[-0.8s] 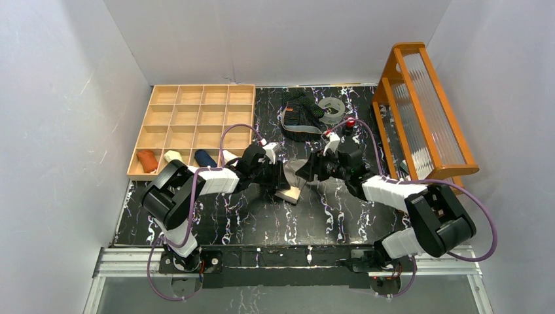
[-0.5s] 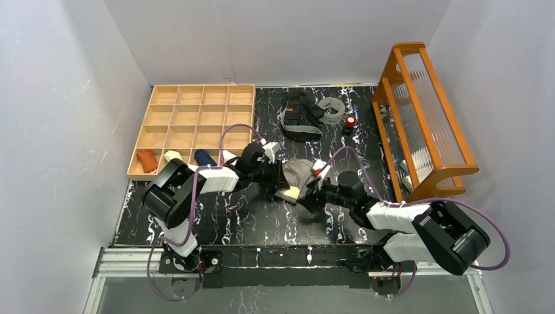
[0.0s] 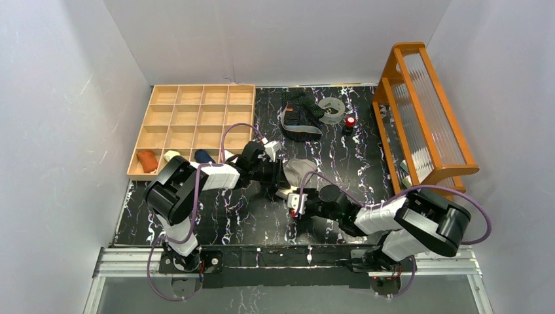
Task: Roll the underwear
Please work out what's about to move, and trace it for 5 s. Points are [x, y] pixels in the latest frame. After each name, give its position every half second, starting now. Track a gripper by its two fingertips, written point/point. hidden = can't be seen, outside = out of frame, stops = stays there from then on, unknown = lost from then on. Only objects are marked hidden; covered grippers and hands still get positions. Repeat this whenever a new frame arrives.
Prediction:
grey underwear with cream waistband: [296, 180] [294, 177] [292, 178] [290, 182] [292, 185] [292, 184] [291, 182] [291, 184] [291, 185] [288, 188] [284, 190]
robot's left gripper: [284, 187]/[290, 187] [284, 186]/[289, 187] [278, 184]/[286, 184] [261, 178]/[271, 178] [264, 187]/[273, 189] [271, 188]/[280, 192] [274, 182]/[288, 184] [283, 181]/[294, 181] [283, 184]/[290, 183] [282, 182]/[286, 182] [280, 185]/[285, 185]
robot's right gripper: [290, 204]/[292, 192] [290, 197]/[291, 190] [288, 197]/[289, 192] [286, 199]/[287, 195] [291, 196]/[292, 195] [292, 189]/[293, 189] [293, 188]/[295, 189] [293, 183]/[294, 184] [293, 186]/[294, 187] [292, 179]/[300, 178] [285, 197]/[293, 179]

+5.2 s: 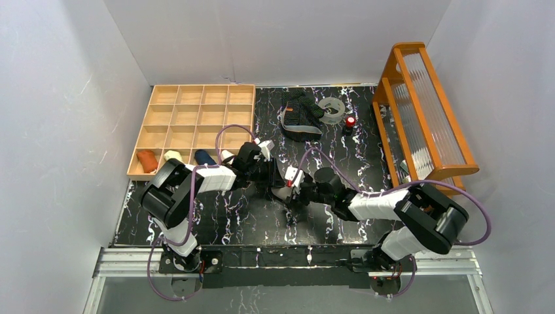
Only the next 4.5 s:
grey underwear with cream waistband: [284, 191] [282, 191] [279, 196] [277, 202] [274, 204] [275, 205] [273, 206] [271, 206] [279, 211] [284, 208]
robot's left gripper: [280, 185]/[285, 185] [277, 184]/[286, 184] [268, 176]/[282, 175] [256, 190]/[269, 187] [267, 203]/[273, 201] [276, 202]/[279, 202] [270, 201]/[278, 201] [239, 189]/[257, 185] [253, 195]/[268, 193] [258, 199]/[272, 199]
robot's right gripper: [282, 200]/[289, 182] [285, 193]/[286, 191] [283, 203]/[283, 202] [278, 209]/[278, 207] [275, 212]/[275, 205] [279, 214]/[281, 200] [278, 209]/[278, 209] [270, 215]/[270, 215] [281, 212]/[282, 212] [289, 207]/[289, 207]

